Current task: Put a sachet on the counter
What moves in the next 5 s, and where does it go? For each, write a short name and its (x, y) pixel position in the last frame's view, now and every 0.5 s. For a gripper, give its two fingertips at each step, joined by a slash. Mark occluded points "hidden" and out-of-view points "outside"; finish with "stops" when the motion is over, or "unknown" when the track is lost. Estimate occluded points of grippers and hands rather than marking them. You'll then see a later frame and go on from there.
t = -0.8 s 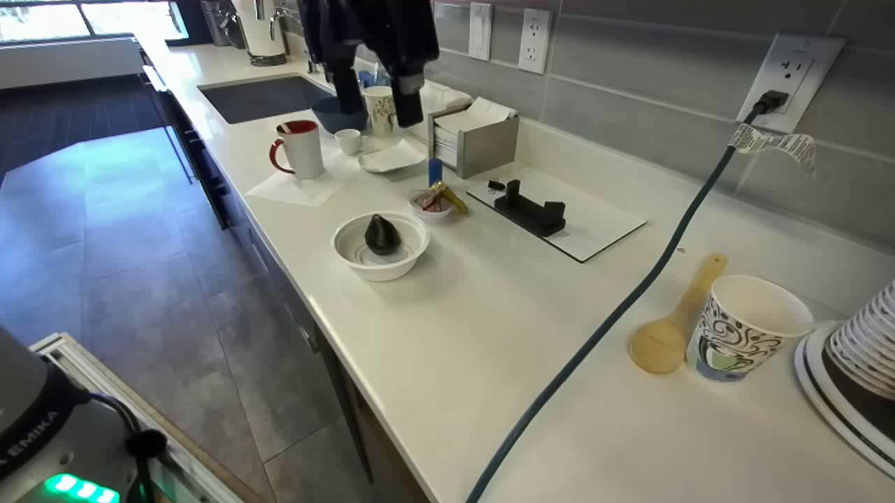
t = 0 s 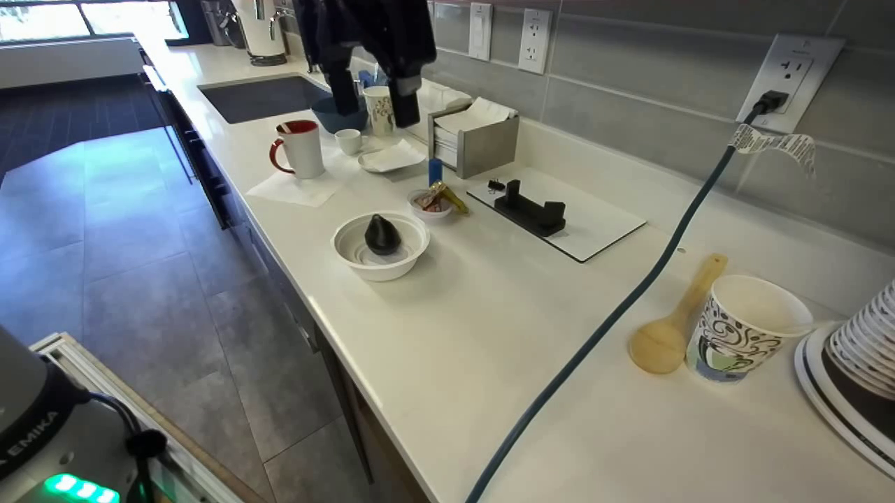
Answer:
gripper: (409, 123)/(355, 115) (367, 132)/(308, 129) (405, 142)/(349, 136) (432, 163)/(384, 150) (443, 170)/(397, 158) (447, 182)/(403, 170) (449, 191)/(407, 176) (450, 197)/(417, 184) (448, 196)/(422, 185) (440, 191)/(432, 187) (434, 187)/(434, 187)

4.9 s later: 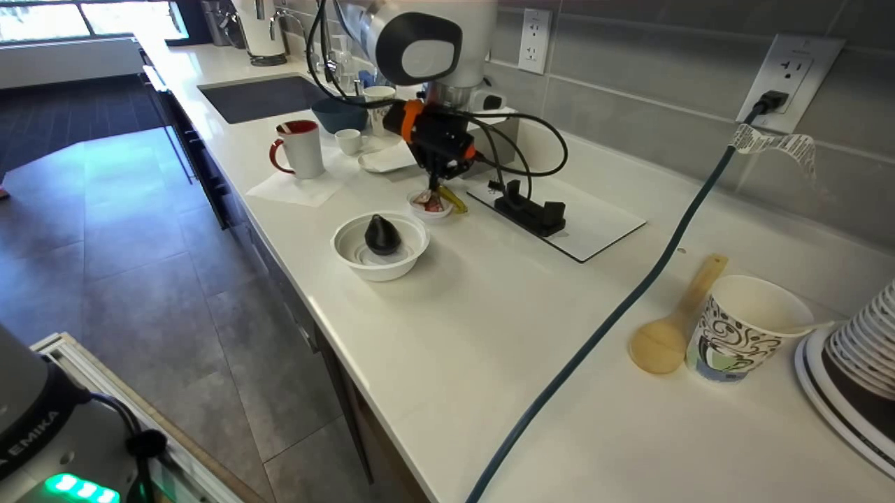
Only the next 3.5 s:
brown sachet: (425, 196) (415, 182) (404, 168) (436, 199) (454, 238) (462, 261) stops
gripper: (435, 188)/(435, 188) (423, 165)/(423, 165) (414, 156)/(413, 155) (453, 190)/(452, 190) (476, 236)/(476, 236) (479, 257)/(472, 252) (488, 257)/(460, 238) (488, 257)/(460, 238)

